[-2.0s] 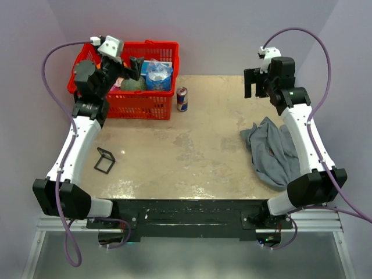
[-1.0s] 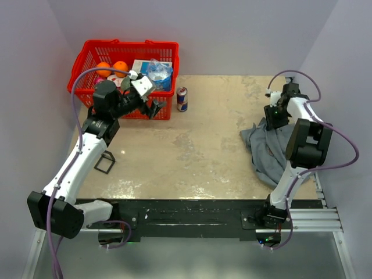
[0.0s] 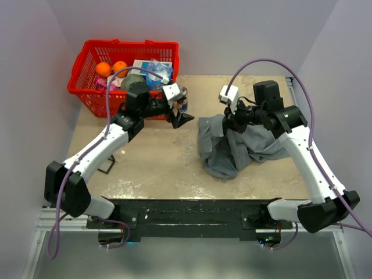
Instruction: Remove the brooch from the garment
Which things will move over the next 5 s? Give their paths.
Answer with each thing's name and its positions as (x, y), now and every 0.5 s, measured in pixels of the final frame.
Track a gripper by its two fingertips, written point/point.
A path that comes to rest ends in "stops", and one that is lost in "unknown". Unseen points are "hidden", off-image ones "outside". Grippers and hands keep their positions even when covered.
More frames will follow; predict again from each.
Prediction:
grey button-up shirt: (239, 144) (236, 147) (236, 147) (236, 147) (220, 146) (210, 146) (208, 139) (200, 120) (199, 96) (190, 81) (190, 115)
robot's left gripper: (186, 98)/(194, 116) (209, 109)/(211, 127) (216, 116)/(214, 130) (218, 126)/(218, 126) (169, 125)/(169, 125) (157, 143)/(157, 143) (157, 141)/(157, 141) (146, 94)/(146, 94) (134, 57)/(134, 57) (67, 21)/(67, 21) (87, 37)/(87, 37)
robot's right gripper: (221, 124)/(221, 124) (223, 130)/(224, 130) (224, 130)/(224, 130) (224, 133)/(226, 128) (243, 131)/(255, 118) (259, 168)/(266, 154) (264, 154)/(265, 151) (284, 97)/(284, 96) (306, 68)/(306, 68) (356, 52)/(356, 52) (345, 66)/(345, 66)

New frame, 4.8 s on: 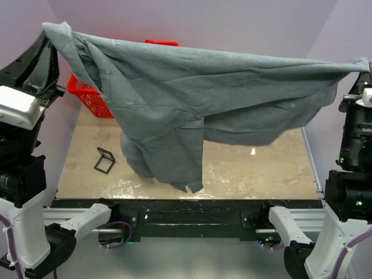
grey button-up shirt: (187, 102) (196, 140) (198, 156) (199, 166) (206, 173) (209, 168) (209, 167) (209, 167) (209, 167) (209, 166) (210, 163)
robot's left gripper: (53, 22)/(53, 22) (140, 87)/(140, 87) (146, 113)/(146, 113) (126, 130)/(126, 130) (143, 146)/(143, 146) (149, 125)/(155, 128) (142, 118)/(155, 124) (134, 124)/(146, 129) (131, 121)/(143, 126) (130, 120)/(142, 125) (134, 122)/(145, 127)
robot's right gripper: (368, 59)/(368, 59) (298, 102)/(298, 102) (291, 117)/(291, 117) (308, 135)/(308, 135) (280, 141)/(280, 141) (270, 125)/(281, 122) (224, 143)/(228, 129) (220, 209)/(211, 201) (209, 217)/(201, 211) (204, 204)/(204, 204) (207, 120)/(207, 120)

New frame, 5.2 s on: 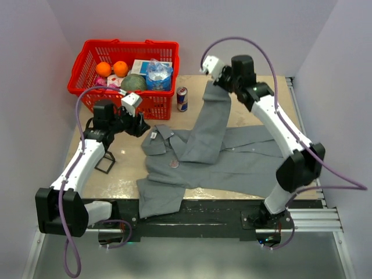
grey button-up shirt: (210, 160) (212, 152) (210, 152) (212, 156) (212, 155) (212, 155) (213, 150) (214, 147) (218, 147) (228, 146) (229, 146)
small round brooch: (174, 164) (174, 164) (174, 164) (174, 164) (174, 164) (174, 164) (176, 159) (178, 156) (185, 156) (202, 156) (203, 156)
robot's left gripper: (142, 121)/(150, 126) (156, 126)/(162, 132) (157, 130)/(162, 136) (157, 137)/(161, 145) (157, 143)/(161, 151) (158, 144)/(161, 152) (160, 144)/(163, 152) (163, 142)/(166, 151) (163, 147)/(166, 154) (172, 153)/(173, 160) (178, 130)/(181, 138)
robot's right gripper: (224, 78)/(224, 78) (245, 39)/(245, 39) (241, 32)/(243, 31) (227, 81)/(238, 71) (222, 140)/(229, 128) (225, 138)/(225, 137) (227, 99)/(231, 95) (232, 109)/(240, 100) (247, 144)/(250, 140) (271, 142)/(275, 138) (239, 130)/(246, 122)

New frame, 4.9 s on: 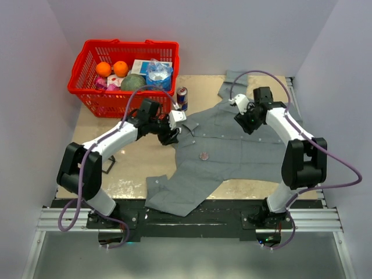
small round brooch: (203, 156) (203, 156) hidden hidden hidden hidden (202, 153) hidden hidden hidden (196, 151)
robot's left gripper: (176, 133)/(178, 142) (199, 136)/(202, 148) (206, 147)/(207, 157) (205, 149)/(206, 159) (201, 146)/(204, 154) (199, 147)/(206, 156) (198, 146)/(206, 152) (199, 148)/(208, 155) (200, 149)/(207, 156) (196, 148)/(203, 155) (193, 143)/(199, 147)
robot's right gripper: (245, 131)/(252, 124) (227, 130)/(238, 124) (224, 135)/(235, 131) (224, 138)/(234, 136) (224, 139)/(234, 136) (223, 143)/(233, 140) (224, 139)/(235, 137) (224, 135)/(235, 134) (224, 135)/(235, 134) (225, 136)/(236, 134) (227, 136)/(239, 134)

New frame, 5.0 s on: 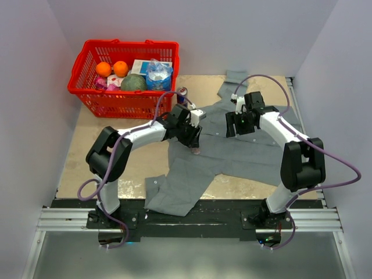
robot's left gripper: (193, 143)/(199, 147) (194, 145)/(204, 153) (196, 147)/(205, 155) (194, 148)/(200, 155) (195, 146)/(199, 149) (193, 147)/(194, 147) (194, 148)/(194, 148) (192, 146)/(192, 146) (189, 147)/(189, 147) stops
robot's right gripper: (227, 136)/(239, 134) (224, 135)/(235, 132) (224, 136)/(235, 133) (224, 135)/(236, 132) (224, 136)/(236, 133) (213, 143)/(223, 138) (207, 143)/(216, 138) (197, 149)/(206, 141) (196, 157)/(205, 149) (187, 152)/(196, 143) (191, 152)/(197, 147)

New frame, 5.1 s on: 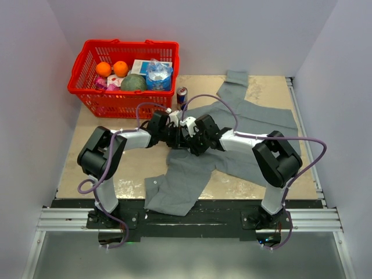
small round brooch: (189, 149) (189, 148) (190, 148) (190, 149) (189, 148) (190, 147) (191, 146) hidden hidden (198, 138) (203, 135)
robot's left gripper: (188, 146)/(188, 146) (188, 146)/(188, 146) (189, 146)/(189, 146) (189, 146)/(189, 146) (190, 146)/(190, 146) (189, 144)/(189, 144) (193, 142)/(193, 142) (192, 138)/(192, 138) (194, 132)/(194, 132) (193, 135)/(193, 135) (200, 134)/(200, 134)
robot's right gripper: (192, 152)/(197, 147) (194, 149)/(196, 147) (194, 149)/(198, 146) (192, 148)/(196, 143) (192, 147)/(195, 143) (192, 145)/(195, 142) (195, 145)/(199, 141) (195, 147)/(200, 142) (196, 150)/(196, 150) (213, 132)/(218, 129) (212, 134)/(223, 126)

